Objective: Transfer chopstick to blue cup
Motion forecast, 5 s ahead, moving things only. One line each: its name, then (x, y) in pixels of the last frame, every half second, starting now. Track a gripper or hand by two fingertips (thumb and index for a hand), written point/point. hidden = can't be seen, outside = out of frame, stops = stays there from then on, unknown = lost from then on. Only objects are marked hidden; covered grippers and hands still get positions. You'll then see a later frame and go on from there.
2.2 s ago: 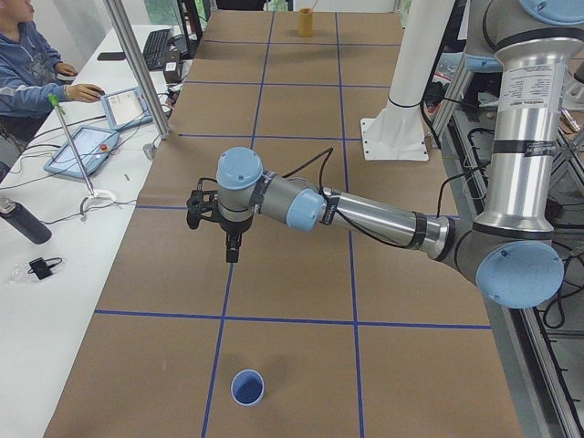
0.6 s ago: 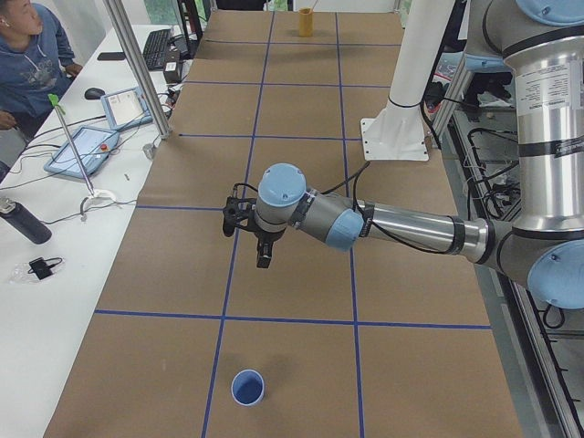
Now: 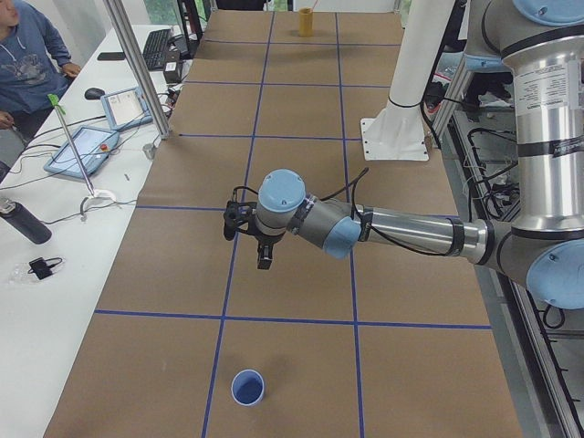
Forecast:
blue cup: (247, 388) (247, 388) (247, 388) (247, 388) (247, 388) hidden hidden hidden hidden (222, 244) (238, 200)
hand on the left: (10, 117)/(14, 123) (16, 117)/(20, 123) (22, 117)/(27, 122) (15, 87)/(17, 92) (5, 49)/(4, 54) (25, 56)/(27, 61) (50, 70)/(56, 74) outside outside outside outside
hand on the right: (71, 74)/(78, 74) (73, 73)/(80, 72) (74, 71)/(81, 71) (50, 49)/(52, 51) (19, 21)/(14, 26) (35, 39)/(31, 45) (58, 64)/(56, 70) outside outside outside outside
robot's left gripper: (259, 271)/(263, 240) (244, 329)/(258, 299) (239, 387)/(255, 352) (232, 411)/(244, 372) (234, 423)/(241, 382) (244, 432)/(249, 390) (248, 432)/(251, 392) (248, 424)/(249, 390) (238, 358)/(238, 357) (220, 268)/(220, 266) (233, 175)/(233, 174)

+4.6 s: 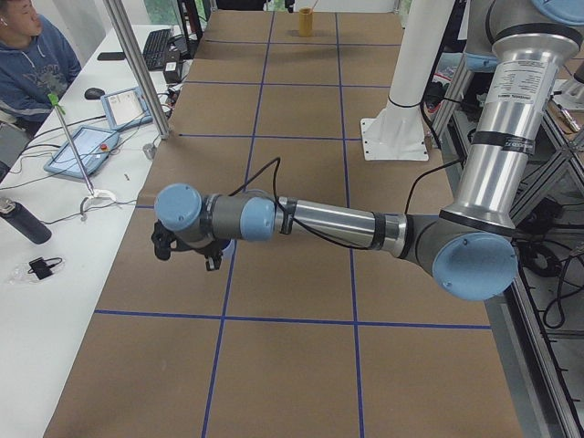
blue cup: (222, 244) (239, 195) (257, 146) (267, 123) (270, 123) stops
hand on the left: outside outside outside outside (95, 89)/(104, 92) (94, 89)/(103, 92) (92, 87)/(100, 91) (87, 80)/(94, 83) (78, 68)/(85, 71) (78, 71)/(84, 74) (77, 74)/(83, 78)
hand on the right: outside outside (63, 87)/(67, 91) (65, 85)/(69, 89) (69, 82)/(73, 84) (76, 81)/(81, 84) (84, 83)/(91, 86) (92, 75)/(103, 74) (95, 58)/(109, 48) (87, 55)/(99, 49) (79, 52)/(88, 49)
robot's left gripper: (220, 257)/(219, 255) (237, 167)/(236, 166) (262, 124)/(262, 123) (269, 123)/(269, 122) (272, 123)/(272, 123) (273, 124)/(273, 122) (270, 121)/(268, 107) (264, 134)/(261, 115) (258, 143)/(255, 125) stops
robot's right gripper: (292, 14)/(289, 9) (292, 15)/(288, 10) (292, 15)/(288, 10) (292, 17)/(288, 12) (292, 17)/(288, 13) (292, 18)/(288, 13) (291, 18)/(288, 13) outside outside (301, 3)/outside (310, 6)/outside

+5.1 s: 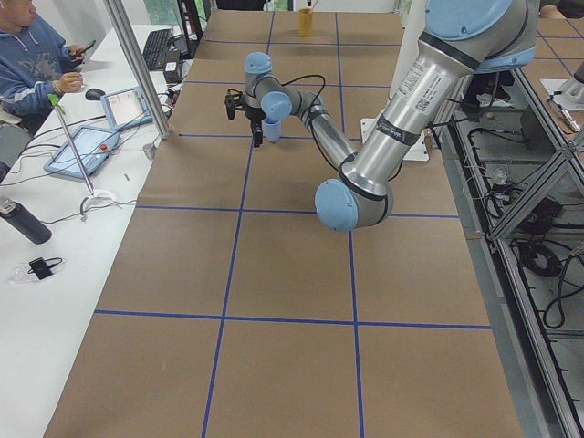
pink chopstick: (309, 15) (307, 14) (306, 14) hidden hidden hidden hidden (248, 11) (254, 26) (266, 52) (274, 74)
tan cylindrical holder: (306, 22) (302, 23) (299, 25) (297, 24) stops
hand on the left: (77, 75)/(83, 78) (74, 65)/(82, 70) (71, 57)/(80, 62) (67, 61)/(77, 67) (63, 65)/(74, 71) (59, 69)/(71, 75) (46, 77)/(57, 83) (43, 84)/(51, 88) outside outside outside
hand on the right: (78, 51)/(86, 49) (74, 52)/(82, 51) (70, 52)/(78, 53) (70, 53)/(77, 51) (69, 53)/(76, 50) (68, 54)/(76, 49) (64, 55)/(69, 59) (62, 65)/(68, 69) outside outside outside
robot's left gripper: (256, 147)/(254, 129) (257, 147)/(254, 129) (255, 148)/(253, 130) (253, 149)/(251, 132) (253, 150)/(251, 132) (253, 150)/(251, 133) (253, 152)/(250, 134) (251, 151)/(249, 132) (250, 157)/(249, 138) (251, 164)/(249, 144) (251, 165)/(250, 146)
robot's right gripper: (311, 7)/outside (315, 8)/(317, 2) (317, 8)/(317, 6) (316, 4)/(316, 3) outside outside outside outside (261, 14)/(262, 13) (269, 43)/(270, 43) (280, 65)/(282, 65)

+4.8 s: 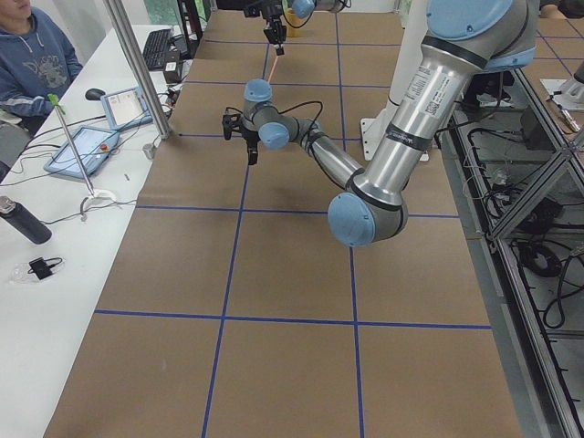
pink chopstick: (273, 69) (276, 83) (277, 95) (277, 104) (278, 110) stops
robot's left gripper: (251, 165)/(249, 145) (251, 166)/(250, 146) (252, 166)/(250, 147) (252, 167)/(250, 148) (251, 167)/(250, 148) (251, 167)/(249, 148) (246, 169)/(245, 150) (230, 201)/(234, 180) (222, 242)/(232, 219) (212, 267)/(225, 241) (211, 262)/(223, 236)
robot's right gripper: (278, 58)/(279, 58) (280, 73)/(281, 73) (284, 83)/(285, 83) (280, 93)/(281, 92) (274, 95)/(281, 91) (266, 71)/(279, 68) (258, 38)/(269, 37) (262, 31)/(269, 27) (273, 22)/(275, 15) stops

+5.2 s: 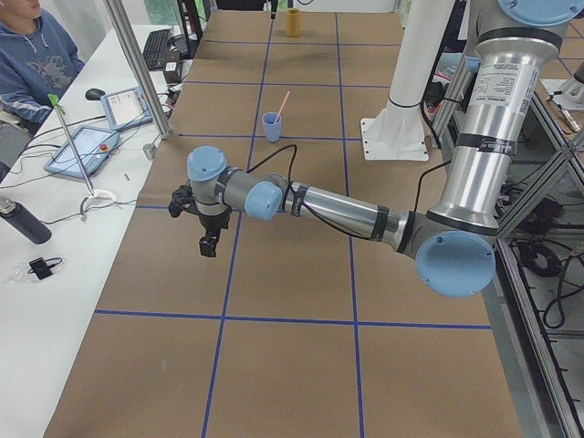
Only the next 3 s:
robot's left gripper: (212, 255)/(224, 230) (213, 254)/(225, 229) (213, 252)/(225, 227) (214, 250)/(225, 224) (213, 244)/(224, 219) stops

